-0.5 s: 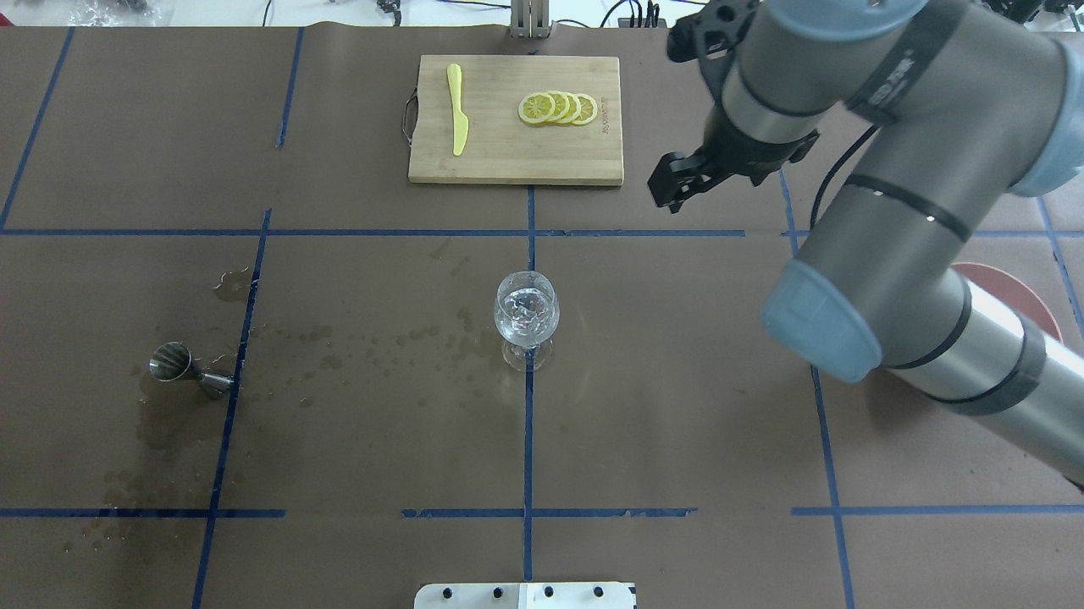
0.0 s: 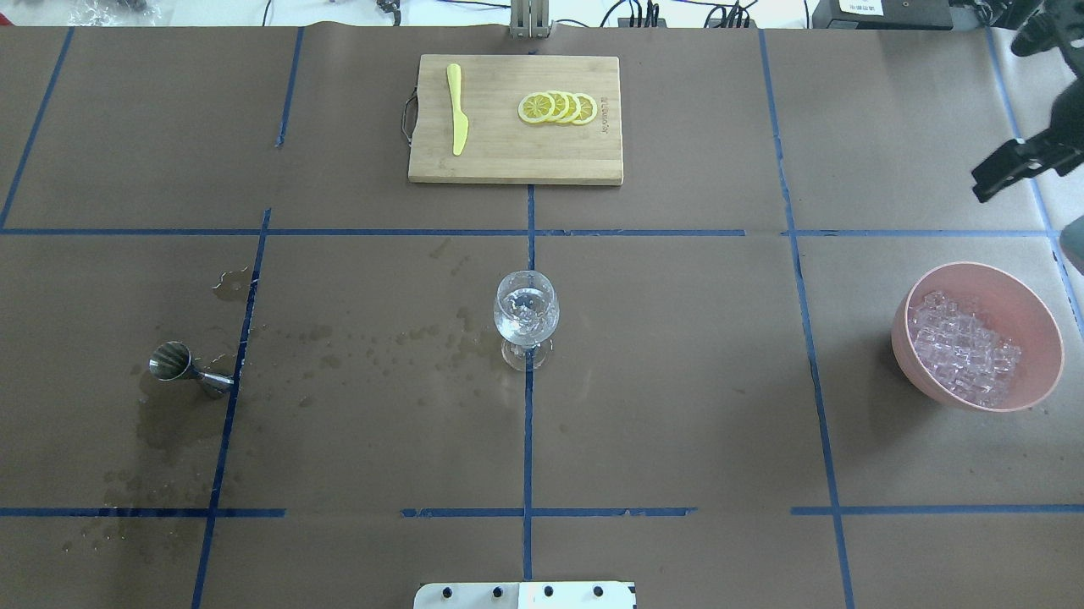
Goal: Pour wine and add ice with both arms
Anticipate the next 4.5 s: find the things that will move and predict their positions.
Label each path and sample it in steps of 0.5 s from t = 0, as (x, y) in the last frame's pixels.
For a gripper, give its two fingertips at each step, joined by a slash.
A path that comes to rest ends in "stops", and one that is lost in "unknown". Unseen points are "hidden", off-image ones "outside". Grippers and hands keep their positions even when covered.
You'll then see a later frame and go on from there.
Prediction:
robot's right gripper: (974, 194)/(1047, 169) outside outside outside outside outside outside outside outside outside

